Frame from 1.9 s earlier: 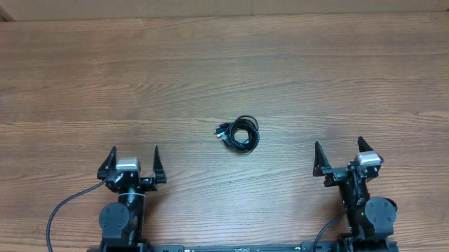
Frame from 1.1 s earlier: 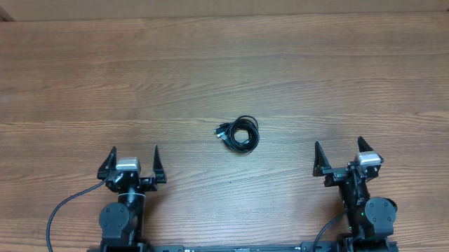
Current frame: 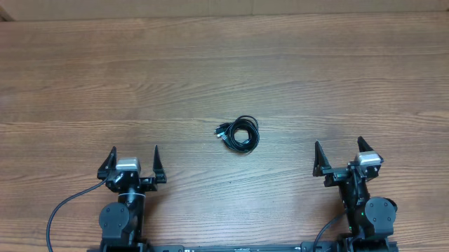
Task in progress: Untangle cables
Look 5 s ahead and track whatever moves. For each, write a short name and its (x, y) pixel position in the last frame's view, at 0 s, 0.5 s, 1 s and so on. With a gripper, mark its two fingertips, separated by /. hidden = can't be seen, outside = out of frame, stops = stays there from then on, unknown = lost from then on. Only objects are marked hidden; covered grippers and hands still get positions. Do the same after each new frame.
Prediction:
robot's left gripper: (116, 148)/(154, 146) (116, 148)/(154, 146) (116, 148)/(154, 146) (117, 148)/(154, 146) (135, 135)/(172, 148) (129, 118)/(171, 132) (180, 97)/(207, 100) (215, 109)/(241, 111) (204, 125)/(230, 120) (214, 126)/(233, 124) (219, 124)/(238, 122)
robot's right gripper: (319, 142)/(358, 138) (319, 142)/(358, 138) (319, 142)/(358, 138) (316, 142)/(349, 139) (314, 154)/(348, 132) (314, 117)/(351, 106) (275, 110)/(295, 114) (253, 124)/(278, 126) (258, 118)/(284, 124) (266, 122)/(287, 127) (261, 125)/(279, 130)

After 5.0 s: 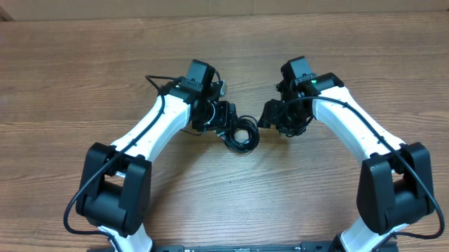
short black cable: (241, 134) (241, 134) (242, 129) (242, 120) (244, 112) (245, 109) (252, 74) (263, 52) (265, 67) (257, 76) (257, 77)
coiled black cable bundle: (239, 135) (239, 135) (240, 130) (237, 120) (239, 110) (237, 108) (246, 80) (259, 69) (260, 85) (249, 90) (252, 92)
robot's left gripper: (219, 124)/(238, 122) (220, 125)/(239, 124) (233, 125)/(233, 125) (245, 102)/(245, 102) (243, 74)/(244, 74) (202, 92)/(202, 91) (200, 97)/(209, 96) (194, 105)/(226, 99) (195, 104)/(227, 97) (202, 99)/(231, 89) (208, 91)/(236, 80)
robot's right gripper: (261, 125)/(279, 130) (262, 130)/(280, 134) (258, 127)/(275, 132) (255, 126)/(272, 130) (255, 126)/(266, 128) (259, 122)/(259, 122) (261, 23)/(261, 23) (264, 13)/(264, 13) (285, 25)/(285, 25) (267, 30)/(267, 30) (265, 33)/(265, 33)

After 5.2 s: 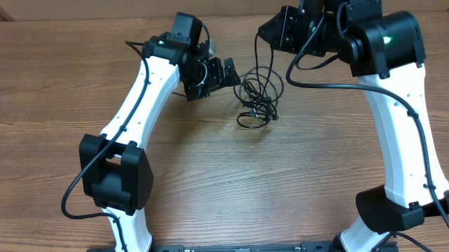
short black cable: (262, 81) (256, 77) (256, 78) (256, 78) (268, 84) (287, 94) (299, 102) (288, 98) (277, 94) (268, 91) (263, 91)
coiled black cable bundle: (259, 98) (248, 92) (248, 95) (247, 97) (226, 99) (191, 100) (169, 101) (172, 109) (175, 118) (177, 123) (177, 123)
robot's left gripper: (211, 93)/(240, 81) (213, 96)/(241, 86) (213, 98)/(237, 89) (219, 96)/(231, 92) (222, 82)/(222, 82) (131, 74)/(131, 74) (105, 78)/(105, 78) (163, 76)/(167, 75) (171, 81)/(203, 72) (217, 68)/(235, 72) (234, 61)/(249, 69)
robot's right gripper: (263, 33)/(263, 33) (262, 33)/(262, 33) (261, 31)/(261, 31) (260, 25)/(260, 25) (286, 39)/(286, 39) (318, 58)/(318, 58) (358, 60)/(358, 60) (307, 52)/(307, 52) (273, 41)/(273, 41) (263, 34)/(263, 34) (250, 37)/(250, 37)

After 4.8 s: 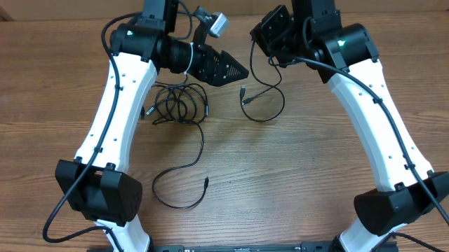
short black cable: (265, 91) (261, 91) (260, 91) (256, 88) (252, 69) (233, 32) (189, 22) (208, 28) (195, 36) (142, 41) (97, 64)
robot's left gripper: (229, 65)/(246, 72) (237, 57)/(248, 63) (241, 55)/(245, 57) (243, 51)/(244, 51) (234, 19)/(234, 19) outside outside outside outside (50, 20)/(50, 19) outside/(24, 48)
robot's right gripper: (254, 36)/(254, 36) (245, 37)/(245, 37) (245, 42)/(245, 42) (251, 43)/(254, 48) (334, 38)/(346, 75) (350, 43)/(360, 81) stops

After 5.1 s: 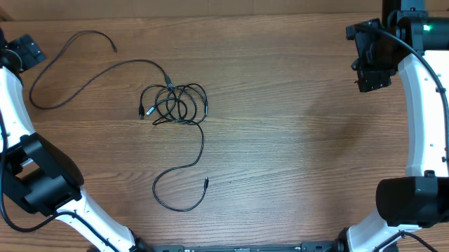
robot's left gripper: outside/(32, 49) (70, 87)/(98, 74) (63, 94)/(94, 93) (60, 99)/(88, 96) (74, 100)/(74, 100) (61, 73)/(61, 73) (50, 67)/(68, 54) (81, 78)/(105, 69) (74, 93)/(91, 89) (77, 94)/(77, 94) (40, 60)/(40, 60)

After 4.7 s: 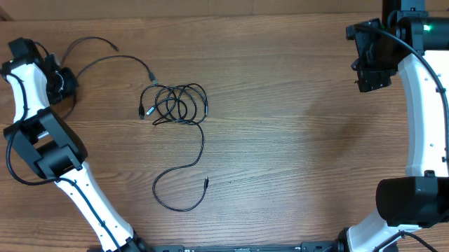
short black cable: (86, 73) (86, 73) (86, 73) (86, 73) (88, 72) (80, 60) (78, 60) (78, 64) (76, 64) stops
robot's left gripper: (73, 90)/(73, 90) (18, 59)/(19, 56) (37, 110)/(51, 87) (54, 126)/(61, 111) (56, 121)/(56, 121) (34, 97)/(34, 97) outside/(4, 19) (86, 48)/(96, 37) (145, 62)/(161, 54) (130, 69)/(148, 62) (132, 68)/(133, 68)

